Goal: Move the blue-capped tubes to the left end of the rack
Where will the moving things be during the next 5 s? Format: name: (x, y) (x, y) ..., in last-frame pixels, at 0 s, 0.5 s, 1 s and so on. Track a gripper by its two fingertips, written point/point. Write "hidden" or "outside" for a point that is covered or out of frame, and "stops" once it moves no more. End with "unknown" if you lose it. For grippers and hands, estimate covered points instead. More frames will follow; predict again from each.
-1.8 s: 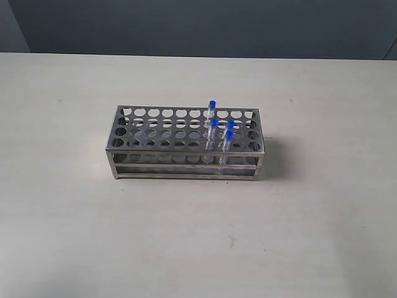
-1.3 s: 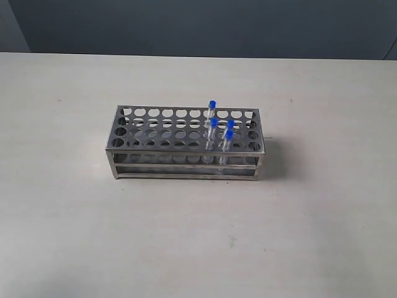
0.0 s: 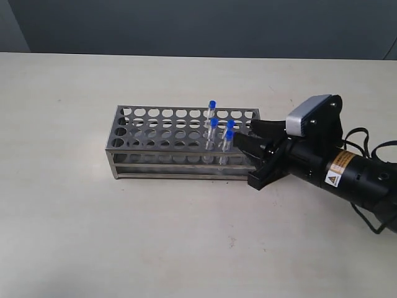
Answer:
blue-capped clear tube: (225, 151) (223, 151) (223, 151) (223, 153) (225, 143) (227, 133) (227, 101) (190, 101) (152, 109) (129, 116) (129, 119)
robot's right gripper: (234, 137)/(253, 124) (216, 144)/(234, 129) (218, 140)/(236, 126) (216, 145)/(234, 132) (217, 143)/(231, 133) (221, 140)/(228, 136) (227, 87)/(235, 82) (120, 71)/(127, 65) (115, 87)/(121, 81) (117, 107)/(131, 93) (156, 32)/(178, 16)

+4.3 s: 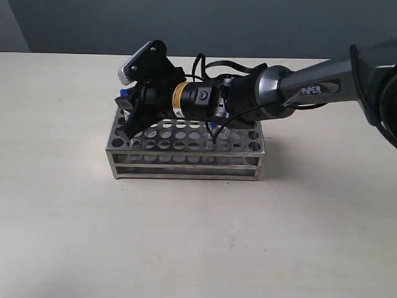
blue-capped clear tube: (224, 141) (224, 141) (224, 141) (224, 141) (224, 141) (225, 140) (224, 139) (183, 114) (141, 89) (125, 106) (127, 122)
robot's right gripper: (119, 101)/(125, 95) (133, 62)/(152, 47) (228, 72)/(250, 58) (225, 115)/(244, 103) (222, 121)/(241, 110) (219, 129)/(237, 119) (222, 124)/(229, 121) (226, 67)/(234, 63) (139, 58)/(146, 53) (114, 90)/(121, 84) (113, 111)/(127, 98)

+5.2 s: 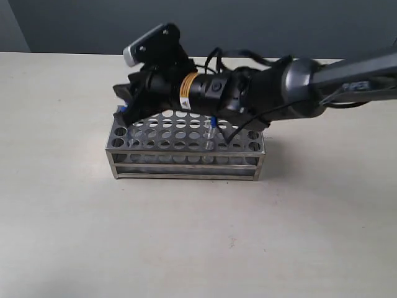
blue-capped clear tube: (210, 141) (210, 141) (210, 141) (209, 140) (209, 127) (161, 63) (123, 108) (120, 120) (120, 134) (122, 141) (122, 141)
robot's right gripper: (116, 86)/(132, 74) (208, 63)/(226, 53) (207, 117)/(223, 107) (200, 125)/(215, 116) (204, 109)/(210, 106) (146, 46)/(153, 40) (109, 89)/(115, 83) (106, 99)/(112, 93) (96, 110)/(109, 98) (203, 65)/(216, 56) (205, 101)/(218, 93)

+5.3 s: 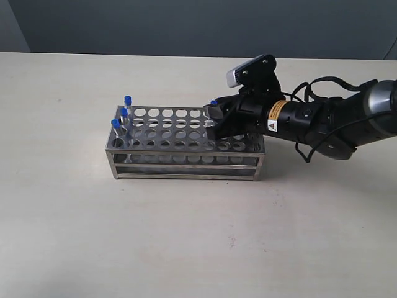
blue-capped clear tube: (209, 122) (207, 87) (155, 110) (115, 130) (117, 140) (120, 151) stops
robot's right gripper: (206, 111)/(218, 104) (202, 76)/(209, 72) (107, 86)/(114, 78) (104, 118)/(110, 111) (103, 127)/(117, 111) outside outside outside outside outside outside

